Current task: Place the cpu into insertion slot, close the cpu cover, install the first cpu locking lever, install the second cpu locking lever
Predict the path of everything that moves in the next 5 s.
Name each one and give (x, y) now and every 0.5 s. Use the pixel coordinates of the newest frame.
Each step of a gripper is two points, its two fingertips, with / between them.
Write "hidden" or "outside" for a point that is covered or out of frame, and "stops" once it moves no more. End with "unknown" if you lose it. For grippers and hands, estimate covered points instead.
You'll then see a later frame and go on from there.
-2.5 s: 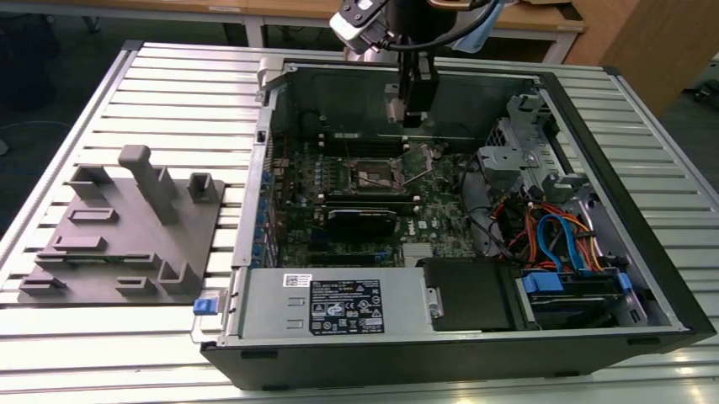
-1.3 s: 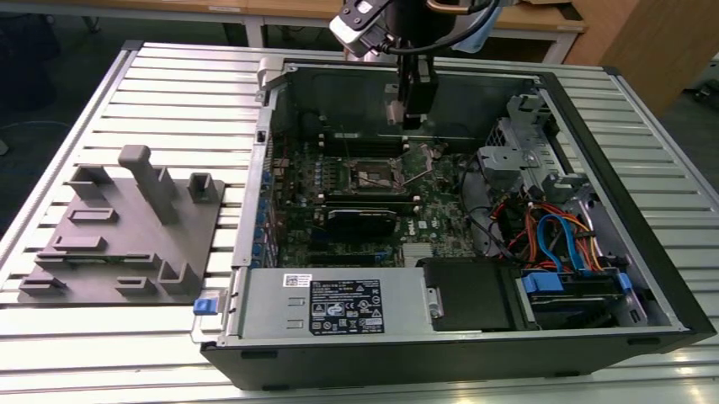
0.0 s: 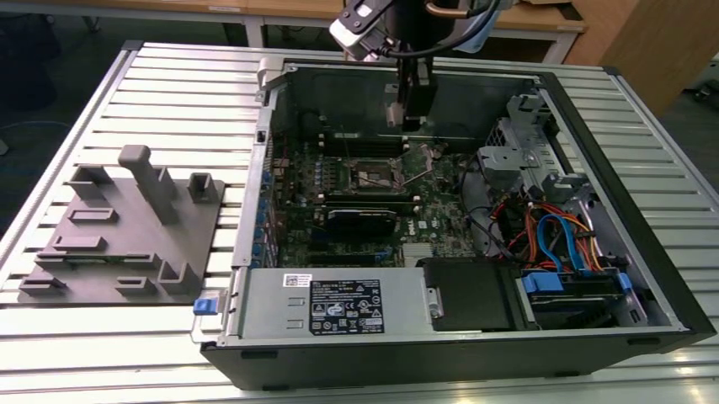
CPU chip: (410, 121) (410, 122) (409, 123) (409, 124) (408, 126) (407, 131) (406, 134) stops
gripper: (407, 138)/(403, 116) (407, 139)/(403, 116) (406, 140)/(403, 118) (406, 140)/(403, 118) (405, 142)/(402, 120) (404, 146)/(399, 124) (403, 151)/(398, 128) stops

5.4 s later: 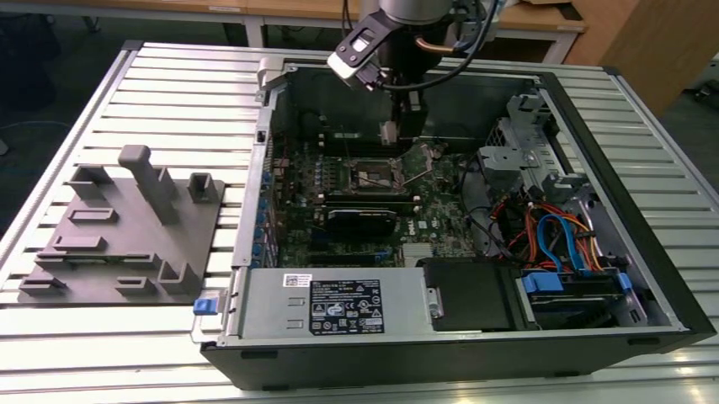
CPU chip: (403, 138) (402, 141) (401, 145) (398, 148) (395, 151) stops
gripper: (400, 154)/(397, 132) (400, 157)/(396, 135) (398, 160)/(395, 138) (395, 163)/(392, 141) (394, 166)/(390, 144) stops

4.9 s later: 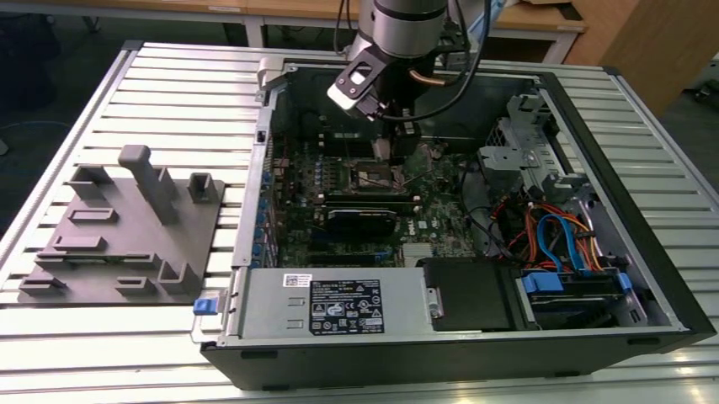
CPU chip: (394, 155) (394, 156) (394, 156) (394, 156) (393, 157) (392, 159) (389, 162) (387, 165) (385, 167) (384, 170) (382, 172)
gripper: (393, 169)/(388, 148) (393, 170)/(387, 148) (393, 170)/(387, 148) (393, 170)/(387, 148) (392, 170)/(387, 149) (391, 173)/(387, 151) (388, 175)/(384, 154) (384, 177)/(381, 156) (382, 179)/(379, 158) stops

